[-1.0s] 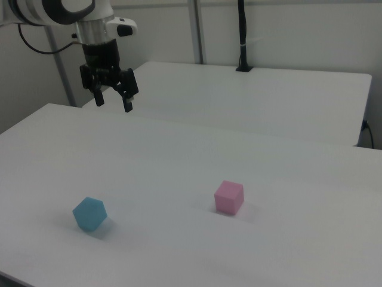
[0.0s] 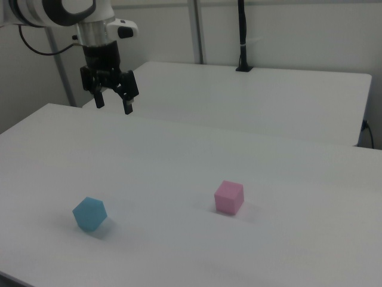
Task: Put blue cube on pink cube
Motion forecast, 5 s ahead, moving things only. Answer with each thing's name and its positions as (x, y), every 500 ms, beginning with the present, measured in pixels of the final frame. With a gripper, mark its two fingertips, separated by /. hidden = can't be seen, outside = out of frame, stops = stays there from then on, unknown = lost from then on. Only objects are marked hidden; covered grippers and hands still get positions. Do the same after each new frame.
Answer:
blue cube: (90, 214) (90, 214) (90, 214) (90, 214) (90, 214) (90, 213) (90, 209) (83, 173) (76, 138) (115, 138) (161, 144)
gripper: (129, 113)/(103, 108) (103, 127)/(76, 121) (84, 157)/(56, 153) (88, 197)/(64, 191) (99, 209)/(77, 204) (100, 217)/(84, 214) (100, 213)/(86, 211) (90, 170)/(76, 168) (84, 137)/(70, 136) (127, 142)/(112, 140) (186, 146)/(168, 144)

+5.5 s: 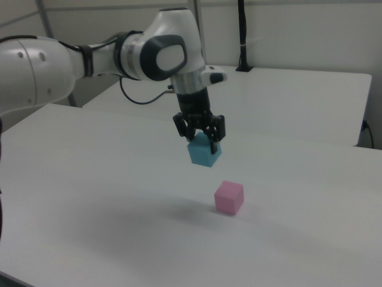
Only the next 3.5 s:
blue cube: (205, 149) (212, 160) (219, 170) (226, 180) stops
gripper: (216, 153)/(198, 151) (231, 173)/(214, 170) (232, 179)/(215, 175) (236, 185)/(219, 181) (240, 183)/(219, 179) (244, 178)/(217, 173) (228, 138)/(200, 134) (161, 110)/(137, 105)

